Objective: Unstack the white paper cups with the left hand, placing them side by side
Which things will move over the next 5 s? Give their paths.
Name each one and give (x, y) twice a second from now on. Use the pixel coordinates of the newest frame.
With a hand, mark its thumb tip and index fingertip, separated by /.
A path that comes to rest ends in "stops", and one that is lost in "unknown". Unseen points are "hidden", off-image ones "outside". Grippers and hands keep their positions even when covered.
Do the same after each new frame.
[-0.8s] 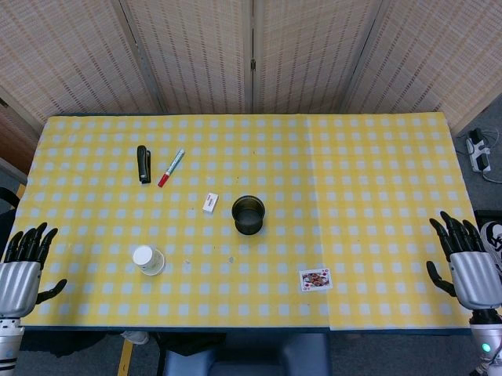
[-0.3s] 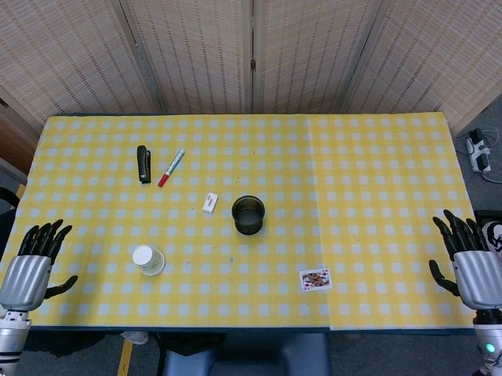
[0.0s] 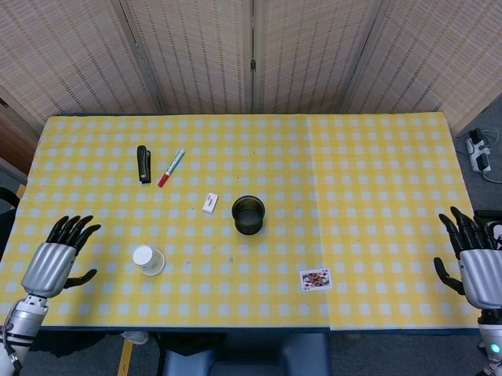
white paper cup: (148, 259) (148, 259) (148, 259) (148, 259) (148, 259) (147, 257) (143, 249) (135, 241) (118, 241) (120, 248) (122, 253)
left robot hand: (96, 270)/(100, 226) (120, 272)/(131, 235) (137, 271)/(152, 241) (141, 268)/(154, 243) (142, 266)/(154, 244) (141, 264)/(153, 244) (136, 257)/(147, 237) (126, 251)/(137, 229) (111, 251)/(121, 229) (115, 257)/(124, 235) (118, 261)/(126, 240)

